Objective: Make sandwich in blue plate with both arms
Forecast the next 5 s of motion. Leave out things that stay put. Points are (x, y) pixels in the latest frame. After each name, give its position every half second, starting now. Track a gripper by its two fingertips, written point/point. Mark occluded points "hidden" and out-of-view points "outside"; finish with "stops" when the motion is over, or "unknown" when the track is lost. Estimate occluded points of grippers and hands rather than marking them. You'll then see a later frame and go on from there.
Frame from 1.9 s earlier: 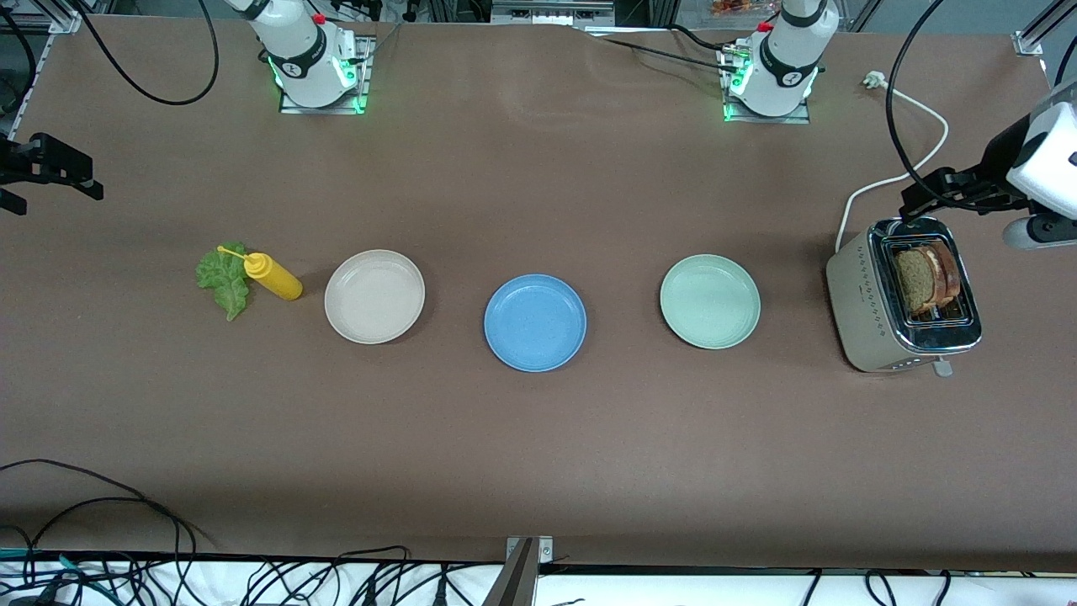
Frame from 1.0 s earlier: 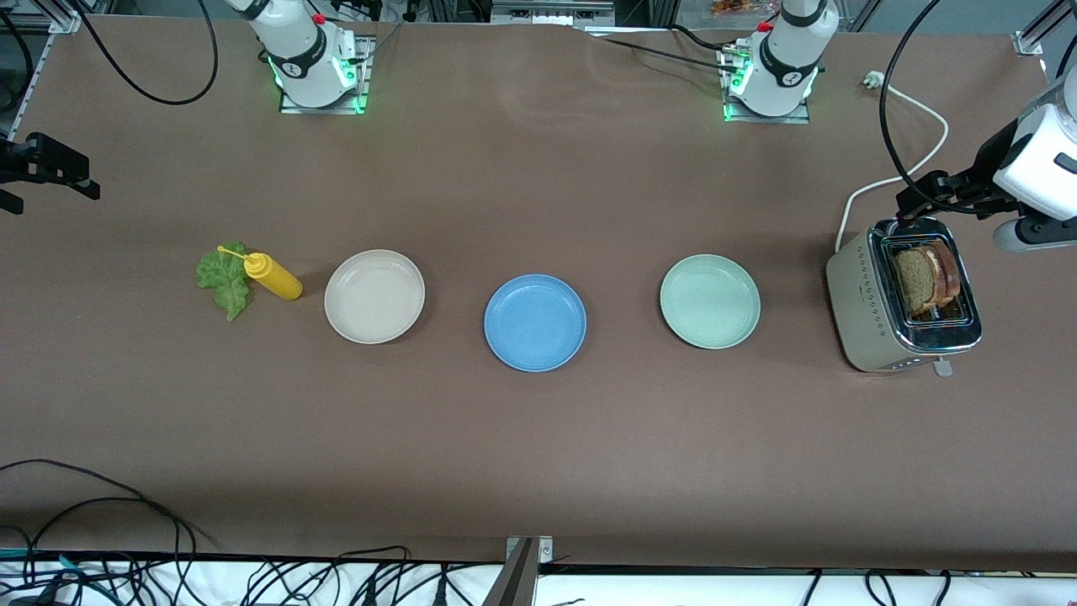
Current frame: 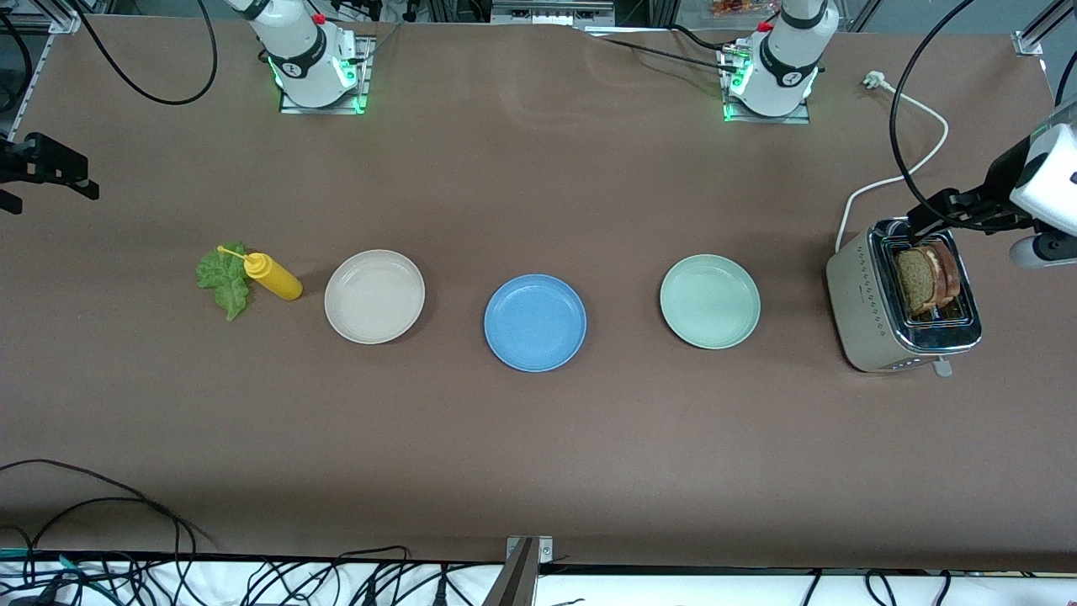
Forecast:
robot's left gripper: (912, 236)/(982, 227) (919, 246)/(984, 234) (903, 266)/(962, 254) (892, 281)/(946, 267) (901, 288)/(954, 277) (897, 290)/(949, 281) (892, 285)/(943, 276) (891, 284)/(942, 275) (903, 278)/(954, 274) (893, 281)/(941, 275) (896, 280)/(931, 276)

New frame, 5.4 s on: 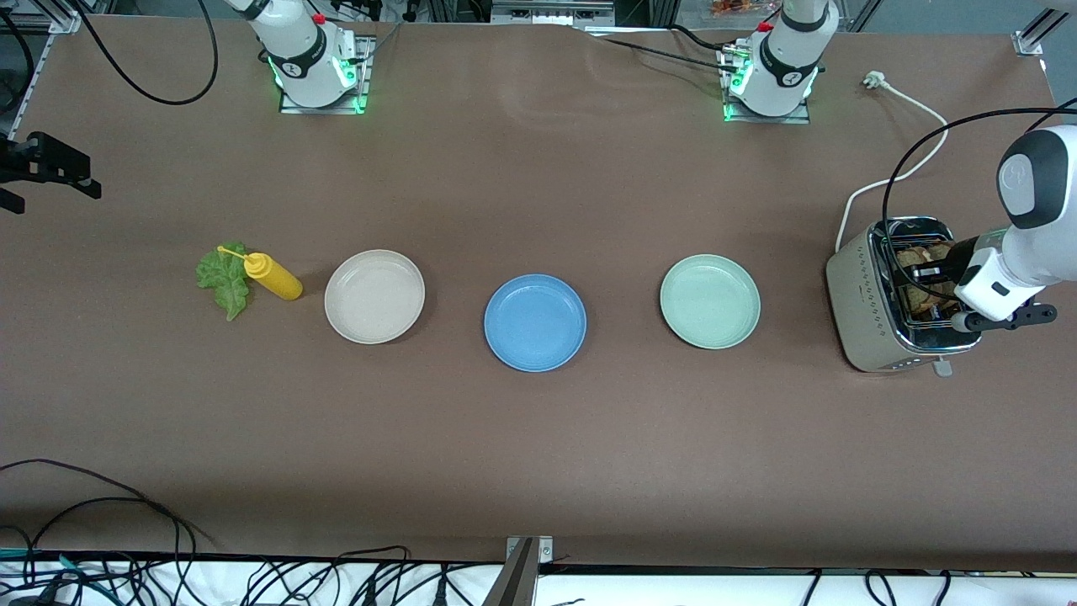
brown bread slice: (910, 281) (910, 281) (907, 281) (907, 281) (911, 280) (919, 277) (888, 277) (805, 281) (701, 287) (596, 293) (541, 297)
robot's left gripper: (897, 280)/(931, 276) (900, 280)/(932, 276) (913, 279)/(920, 278) (911, 278)/(917, 278) (921, 279)/(926, 279) (948, 265)/(953, 264) (926, 258)/(931, 258) (818, 275)/(822, 275) (706, 288)/(710, 288) (603, 289)/(607, 288) (539, 285)/(542, 285)

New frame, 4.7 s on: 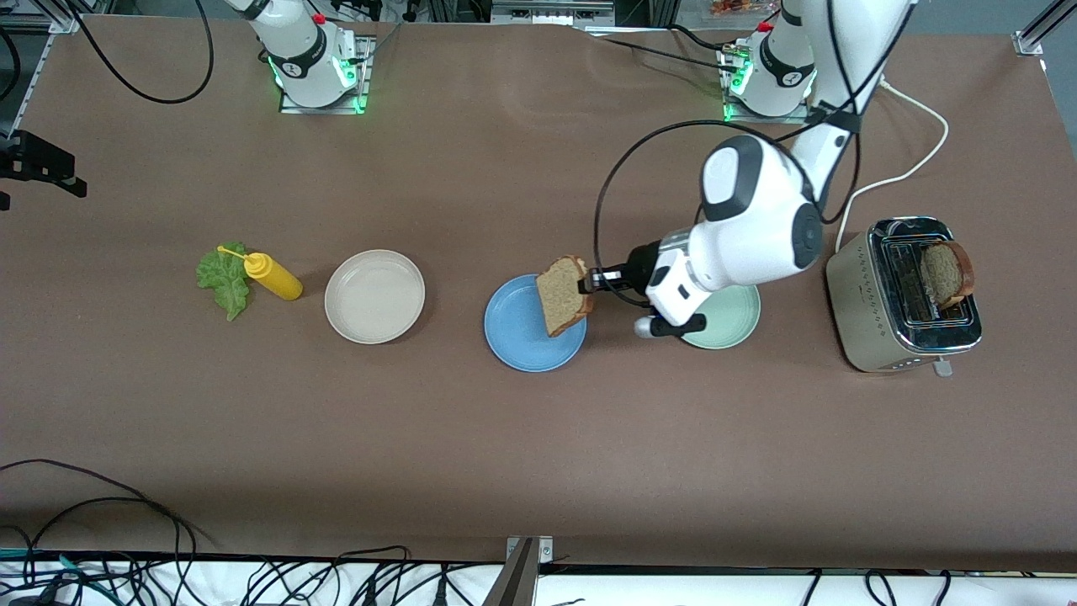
brown bread slice: (564, 295) (531, 299) (510, 303) (515, 309) (521, 315) (522, 318) (537, 321) stops
robot's left gripper: (579, 286)/(582, 286) (525, 285)/(529, 285) (522, 294)/(525, 294) (526, 301)/(530, 301) (530, 308)/(534, 308) (529, 310)/(537, 309) (546, 334)/(580, 328) (588, 364)/(624, 353) (671, 364)/(711, 354) (793, 320)/(844, 313) (869, 261)/(932, 257)
robot's right gripper: (9, 202)/(81, 191) (9, 202)/(81, 191) (9, 202)/(81, 191) (9, 203)/(81, 191) (9, 203)/(81, 191) (9, 203)/(81, 191) (9, 203)/(81, 191) (11, 203)/(83, 191) (55, 217)/(123, 201) (96, 244)/(155, 224) (117, 289)/(163, 262)

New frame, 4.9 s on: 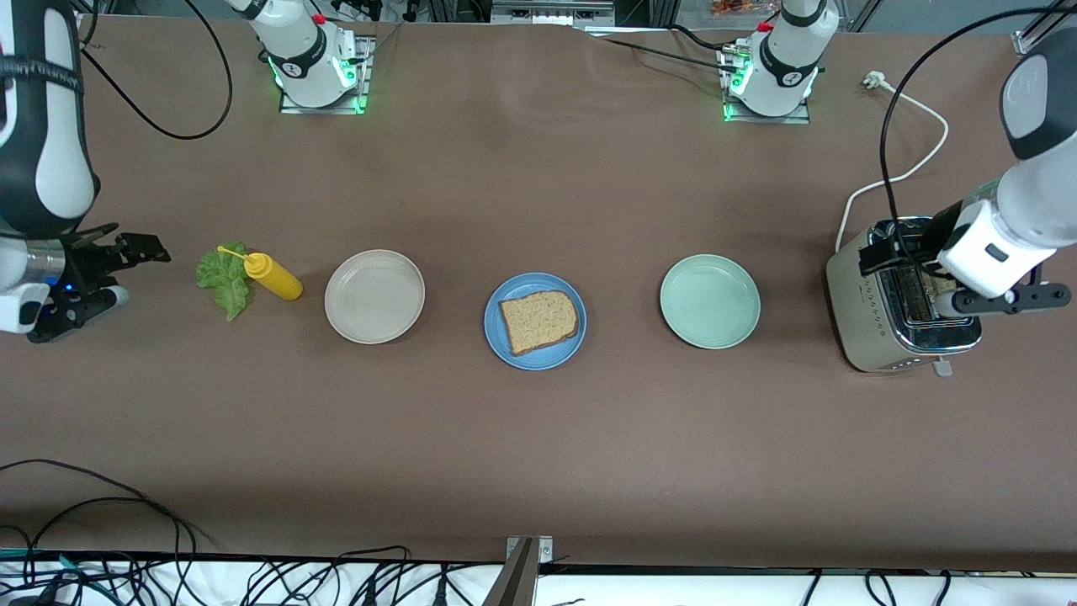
green lettuce leaf: (224, 279) (224, 279) (224, 279) (206, 281) (187, 283) (167, 284) (228, 266) (300, 244) (409, 249) (481, 269) (522, 297)
robot's left gripper: (864, 266)/(927, 262) (895, 230)/(963, 225) (922, 227)/(991, 222) (940, 226)/(1012, 220) stops
robot's right gripper: (115, 283)/(163, 258) (149, 317)/(186, 289) (195, 307)/(219, 279) (220, 290)/(227, 281) (199, 294)/(200, 291) (158, 288)/(160, 286) (175, 250)/(177, 248) (292, 237)/(294, 236) (411, 252)/(413, 251) (486, 272)/(488, 271) (523, 305)/(525, 304)

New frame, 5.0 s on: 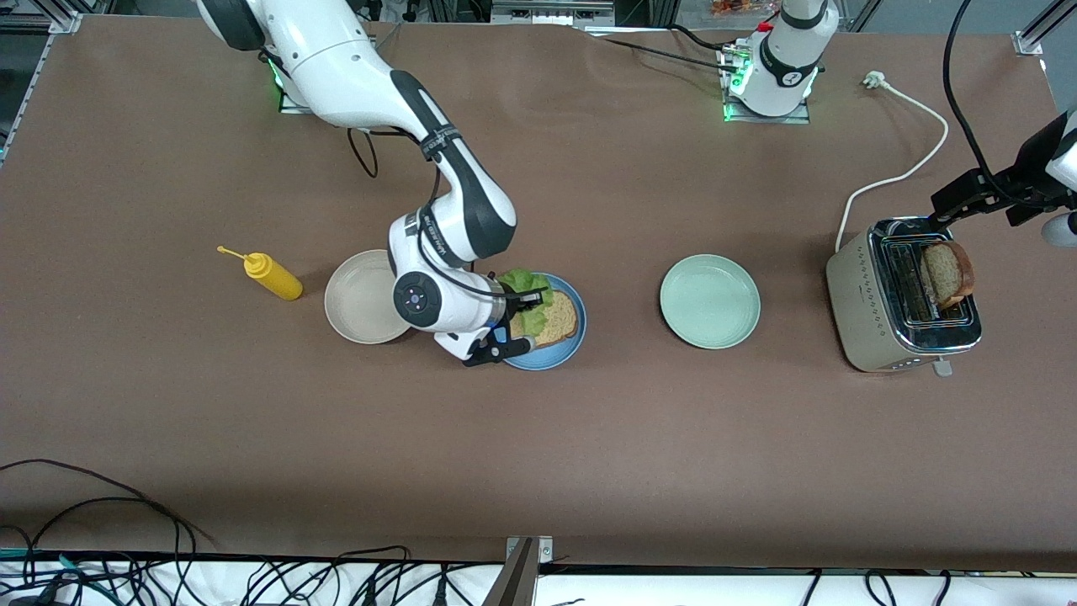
green lettuce leaf: (525, 300) (541, 318) (536, 328) stops
robot's right gripper: (525, 307)/(527, 306) (539, 324)/(541, 323) (521, 342)/(549, 333) (472, 357)/(518, 337) (376, 339)/(420, 309) (264, 319)/(297, 278) (183, 326)/(204, 278) (200, 326)/(205, 280) (250, 317)/(247, 273) (280, 304)/(276, 261) (290, 289)/(286, 262)

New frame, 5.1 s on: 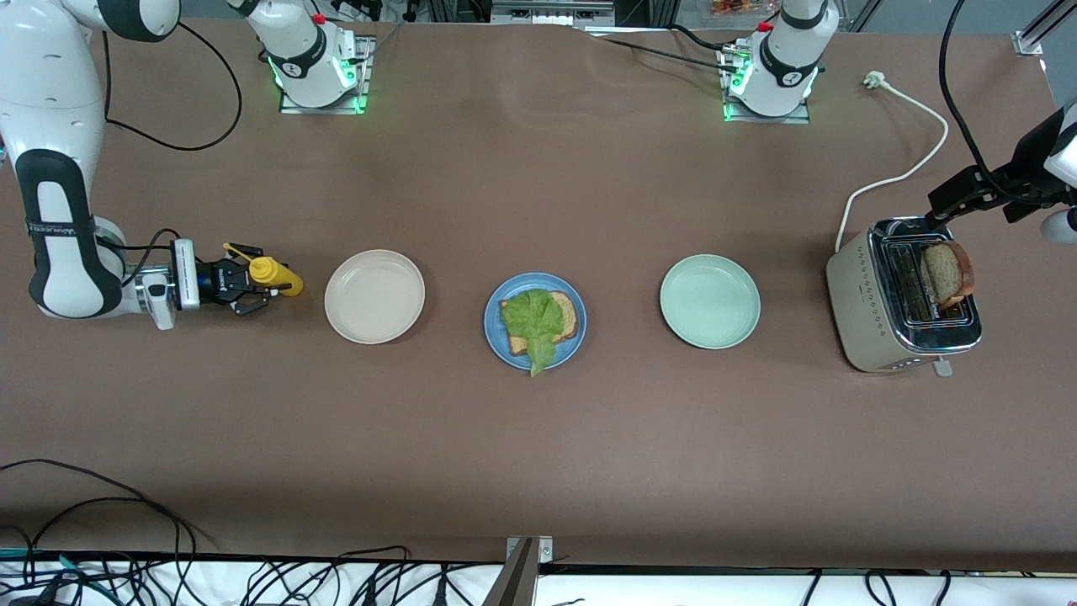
yellow mustard bottle: (274, 276) (264, 278) (264, 278) (294, 283) (358, 287) (384, 299) (427, 303) (447, 302) (453, 299) (428, 301) (386, 305)
robot's right gripper: (291, 285)/(288, 266) (283, 283)/(282, 275) (277, 279)/(277, 271) (297, 286)/(298, 277) (348, 298)/(351, 289) (395, 308)/(397, 299) (433, 323)/(433, 315) (453, 318)/(452, 311) (456, 317)/(455, 310) (451, 304)/(452, 298) (384, 330)/(386, 323)

